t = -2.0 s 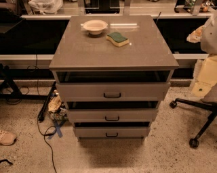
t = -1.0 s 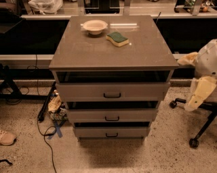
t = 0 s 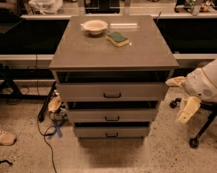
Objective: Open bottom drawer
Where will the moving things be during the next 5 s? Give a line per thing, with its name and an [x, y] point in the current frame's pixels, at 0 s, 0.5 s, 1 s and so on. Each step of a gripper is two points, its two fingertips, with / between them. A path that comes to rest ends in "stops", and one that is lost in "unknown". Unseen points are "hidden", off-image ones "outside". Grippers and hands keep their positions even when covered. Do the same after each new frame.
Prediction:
robot gripper with yellow fingers: [166, 83]/[180, 122] [162, 91]/[177, 132] [153, 106]/[171, 146] [151, 108]/[169, 148] [150, 110]/[168, 149] [143, 120]/[162, 157] [137, 129]/[155, 166] [138, 126]/[154, 162] [138, 127]/[152, 162] [137, 128]/[149, 161] [135, 130]/[144, 160]

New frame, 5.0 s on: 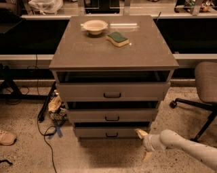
robot gripper with yellow fingers: [135, 130]/[144, 160] [135, 130]/[144, 160] [135, 130]/[142, 159] [133, 128]/[140, 155] [130, 125]/[135, 151] [128, 122]/[131, 146] [128, 123]/[129, 144] [128, 124]/[128, 140] [128, 126]/[128, 136] [128, 128]/[128, 137] [129, 128]/[129, 138]

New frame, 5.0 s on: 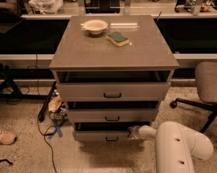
grey drawer with black handle: [112, 132] [112, 133] [112, 133] [112, 133] [112, 134] [112, 135] stops
robot gripper with yellow fingers: [129, 128]/[129, 138] [129, 129]/[129, 139] [129, 130]/[129, 139] [130, 131]/[130, 140] [130, 133]/[130, 143] [131, 135]/[131, 145] [131, 137]/[131, 147] [131, 138]/[131, 148] [132, 138]/[131, 149] [133, 132]/[131, 154] [133, 130]/[132, 157]

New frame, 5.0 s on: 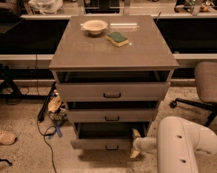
grey drawer with black handle: [112, 137] [112, 137] [112, 137] [112, 137] [112, 138] [112, 139] [112, 140] [112, 141] stops
robot gripper with yellow fingers: [133, 130]/[132, 157] [131, 129]/[131, 157] [131, 130]/[132, 158] [132, 131]/[132, 157] [133, 137]/[132, 153] [134, 141]/[133, 151] [136, 144]/[135, 154] [137, 145]/[136, 156] [137, 145]/[136, 156] [138, 148]/[136, 158] [138, 149]/[136, 159]

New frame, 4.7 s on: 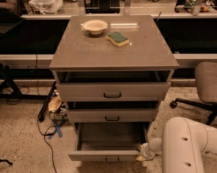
robot gripper with yellow fingers: [138, 149]/[137, 159] [138, 148]/[136, 159] [139, 144]/[137, 163] [140, 140]/[138, 169] [137, 143]/[139, 172] [136, 149]/[137, 167] [137, 153]/[138, 166] [138, 156]/[139, 166] [138, 156]/[139, 166] [139, 155]/[141, 167] [141, 151]/[145, 171]

